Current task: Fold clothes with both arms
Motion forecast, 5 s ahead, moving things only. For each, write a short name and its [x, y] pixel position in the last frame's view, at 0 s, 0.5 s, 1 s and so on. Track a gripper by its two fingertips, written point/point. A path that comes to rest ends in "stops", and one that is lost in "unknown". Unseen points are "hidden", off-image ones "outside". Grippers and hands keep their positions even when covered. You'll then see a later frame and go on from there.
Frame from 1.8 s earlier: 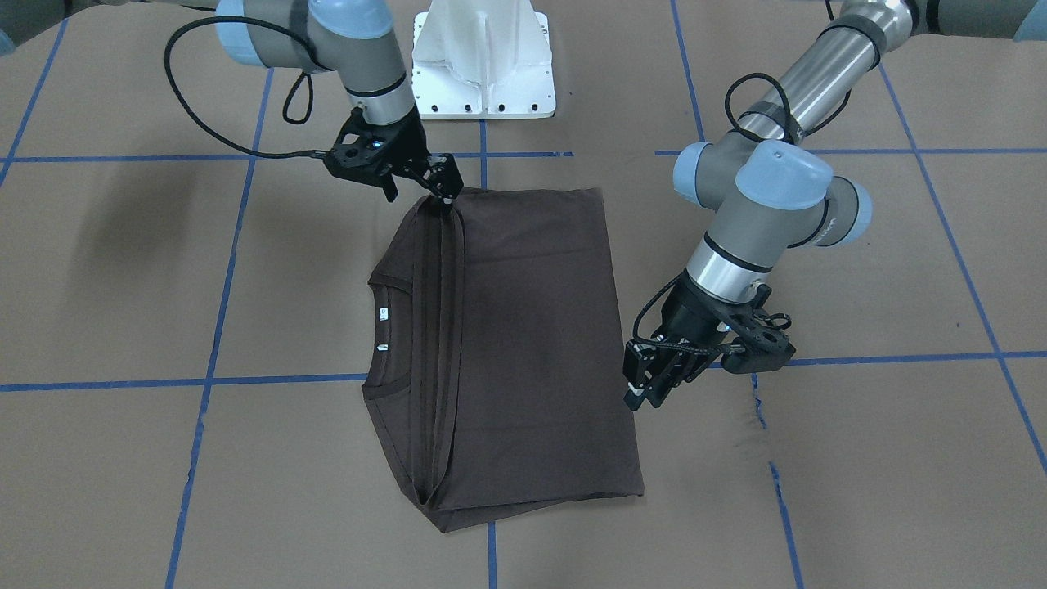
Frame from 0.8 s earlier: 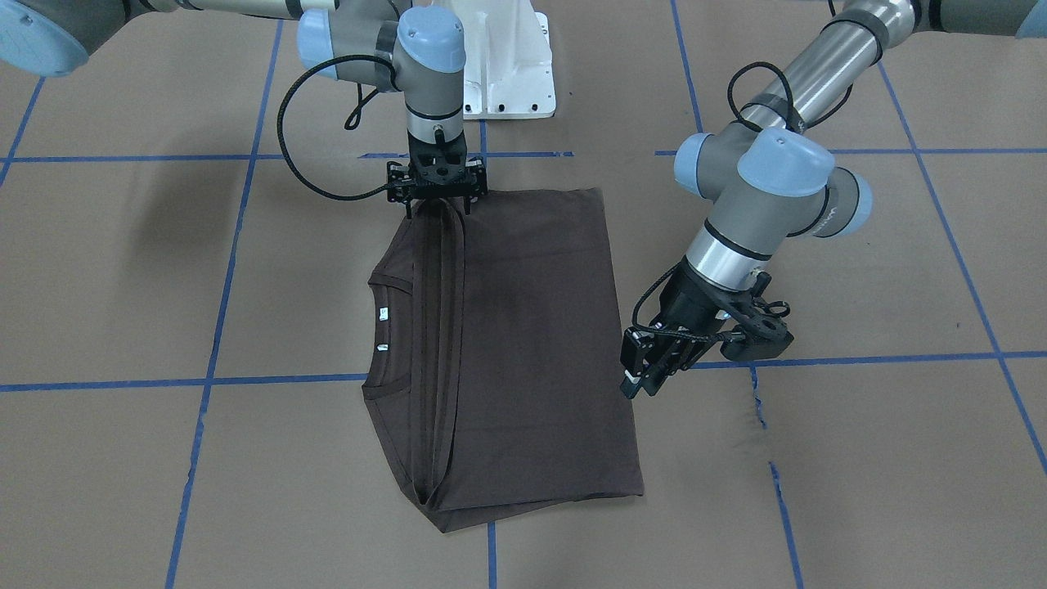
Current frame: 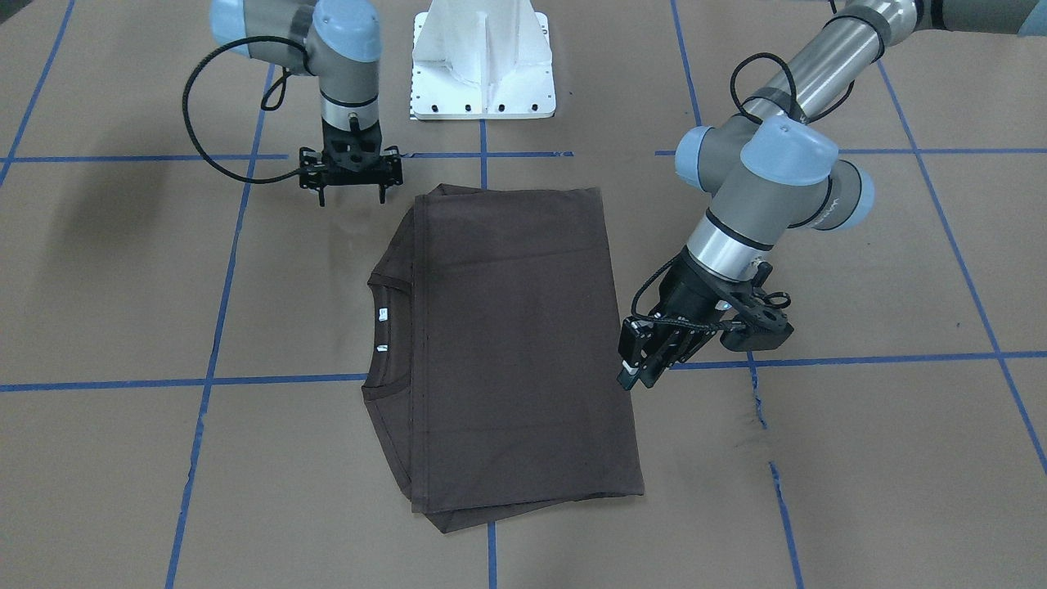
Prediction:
dark brown T-shirt: [507, 352] [507, 352] [507, 352] [507, 352] [507, 352] [507, 352] [502, 342] [494, 328] [487, 316] stops
robot's left gripper: [644, 385]/[624, 387] [646, 381]/[626, 383] [644, 377]/[624, 379] [641, 375]/[622, 377] [641, 375]/[622, 377] [641, 374]/[621, 376] [629, 342]/[612, 345] [570, 210]/[553, 212] [579, 170]/[559, 176] [587, 167]/[569, 173] [583, 171]/[575, 174]
robot's right gripper: [382, 203]/[328, 206] [410, 189]/[356, 185] [443, 208]/[407, 192] [440, 218]/[417, 203] [437, 219]/[415, 204] [429, 212]/[427, 211] [431, 204]/[429, 203] [421, 175]/[419, 174] stops

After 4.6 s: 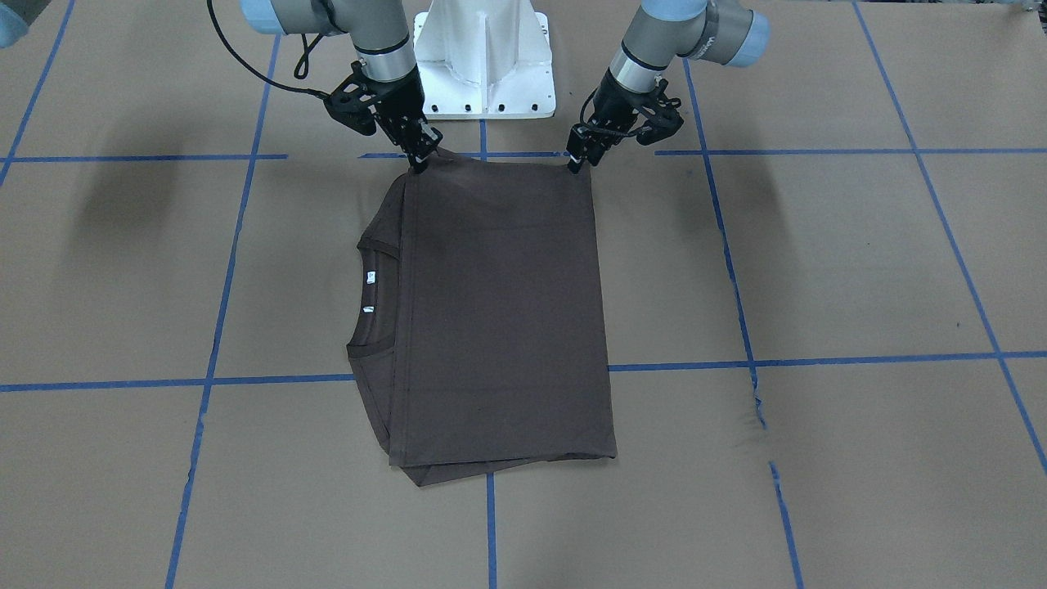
dark brown T-shirt: [487, 316] [486, 306] [484, 296] [484, 293] [489, 323] [494, 352] [497, 373] [496, 380] stops
robot's left gripper: [588, 167]/[570, 174] [579, 172]/[577, 173] [569, 148]/[569, 148] [544, 122]/[544, 122] [568, 183]/[567, 183] [589, 302]/[588, 302] [657, 447]/[644, 452] [722, 417]/[670, 430] [866, 350]/[805, 343] outside/[997, 286] outside
robot's right gripper: [420, 172]/[418, 171] [420, 172]/[418, 171] [415, 166]/[413, 165] [404, 159]/[402, 158] [407, 222]/[405, 221] [419, 317]/[417, 316] [410, 457]/[397, 447] [317, 495]/[266, 459] [51, 447]/outside outside outside

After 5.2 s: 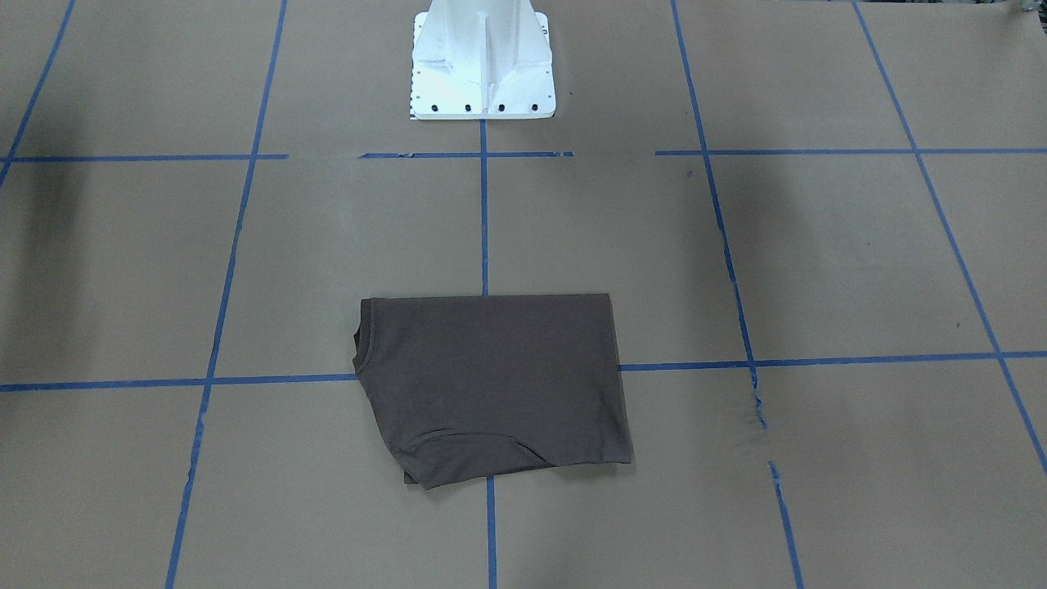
robot's left gripper: outside outside/[1043, 178] outside/[1038, 171] outside/[1041, 175] outside/[1042, 164] outside/[1035, 153] outside/[1033, 153] stops

